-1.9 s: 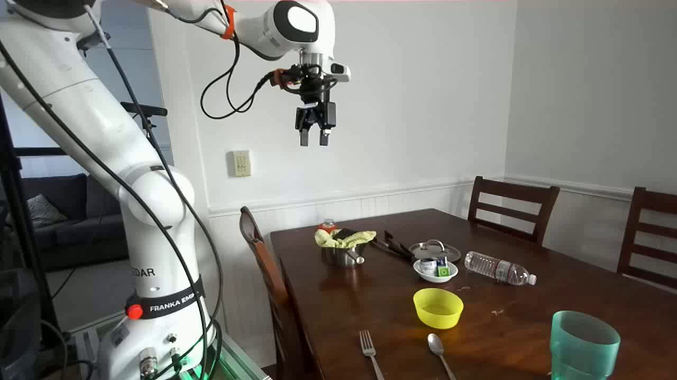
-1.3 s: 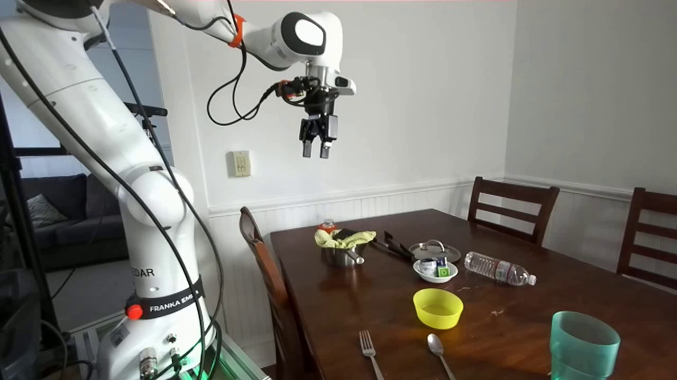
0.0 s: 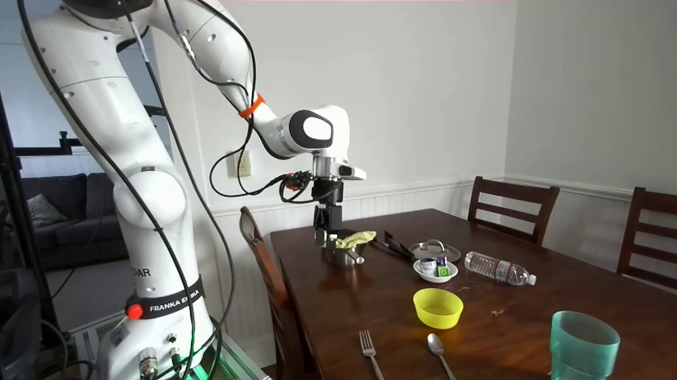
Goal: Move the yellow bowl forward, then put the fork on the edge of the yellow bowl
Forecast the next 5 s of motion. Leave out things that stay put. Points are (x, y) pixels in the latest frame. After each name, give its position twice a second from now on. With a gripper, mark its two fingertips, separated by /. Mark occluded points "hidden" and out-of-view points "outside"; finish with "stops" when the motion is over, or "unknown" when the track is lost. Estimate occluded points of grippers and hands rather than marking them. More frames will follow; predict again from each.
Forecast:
silver fork: (372, 356) (372, 356) (372, 356) (372, 356) (372, 356) (372, 356) (372, 356) (373, 356) (377, 355) (388, 358) (400, 366)
gripper: (332, 250)/(322, 246) (340, 263)/(328, 262) (352, 285)/(341, 282) (357, 302)/(345, 298) (364, 313)/(352, 308) (368, 326)/(355, 322) (372, 337)/(360, 333) (371, 343)/(365, 341) (375, 342)/(373, 342) (391, 335)/(389, 335) (415, 311)/(414, 311)

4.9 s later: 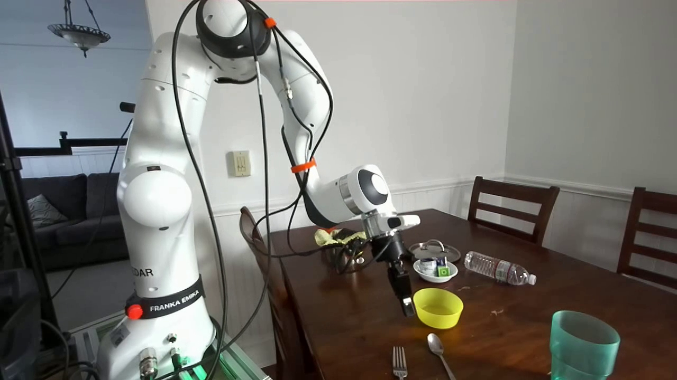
silver fork: (400, 366) (400, 366) (400, 366) (400, 366) (400, 366) (402, 367) (406, 367) (416, 361) (423, 352) (423, 349) (424, 346)
gripper: (411, 315)/(410, 314) (408, 324)/(404, 322) (399, 347)/(392, 340) (400, 357)/(393, 350) (403, 365)/(397, 359) (403, 367)/(401, 366) (405, 369)/(404, 368) (416, 351)/(415, 350) (420, 328)/(419, 327) (420, 326)/(419, 325) (420, 321)/(419, 320)

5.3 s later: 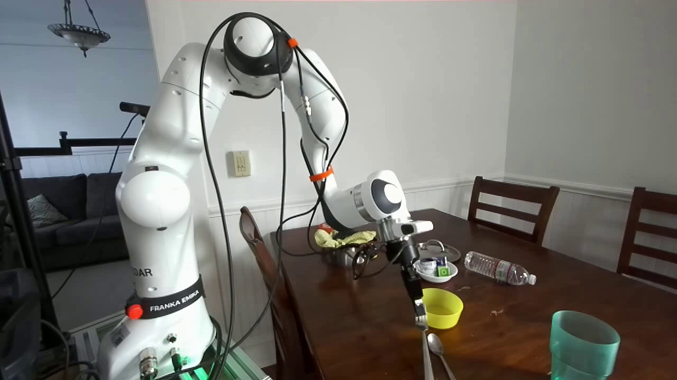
silver fork: (425, 342) (430, 337) (432, 336) (423, 361) stops
yellow bowl: (438, 308) (438, 308) (438, 308) (438, 308) (438, 308) (435, 308) (421, 307) (415, 308) (409, 309) stops
gripper: (422, 314)/(421, 313) (428, 303)/(427, 302) (434, 295)/(433, 294) (440, 293)/(440, 291) (435, 298)/(433, 294) (425, 314)/(418, 303) (416, 322)/(406, 310) (402, 325)/(392, 315) (411, 310)/(404, 298) (404, 317)/(412, 301) (406, 336)/(424, 314)

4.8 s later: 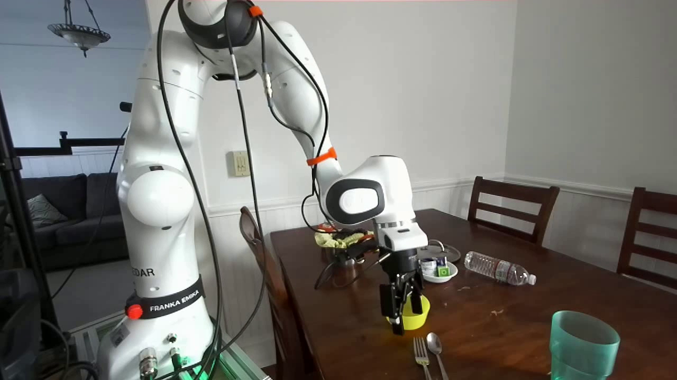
gripper: (401, 332)/(417, 313) (403, 337)/(424, 315) (399, 350)/(430, 331) (401, 374)/(435, 358) outside/(441, 369) outside/(448, 368) (410, 375)/(445, 364) (412, 374)/(440, 365) (406, 377)/(440, 368) (416, 377)/(433, 372) (423, 372)/(427, 371)

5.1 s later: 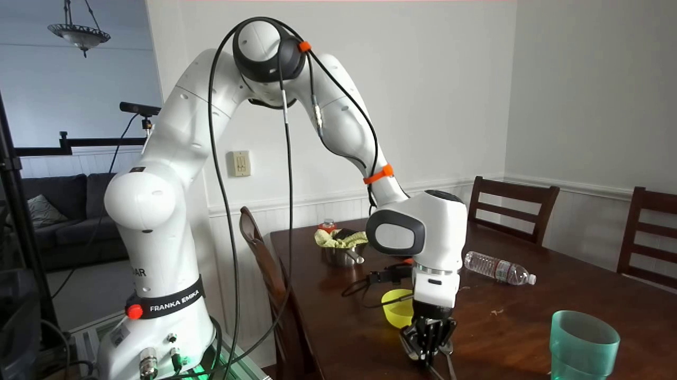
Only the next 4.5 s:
silver fork: (425, 361) (420, 345) (416, 328) (411, 323) (411, 328) stops
gripper: (424, 367)/(427, 366) (423, 339)/(425, 338) (406, 320)/(409, 319) (403, 316)/(406, 316) (403, 319)/(408, 318) (405, 319)/(408, 318) (398, 319)/(420, 315) (398, 315)/(431, 306) (398, 299)/(428, 290) (400, 278)/(421, 267)

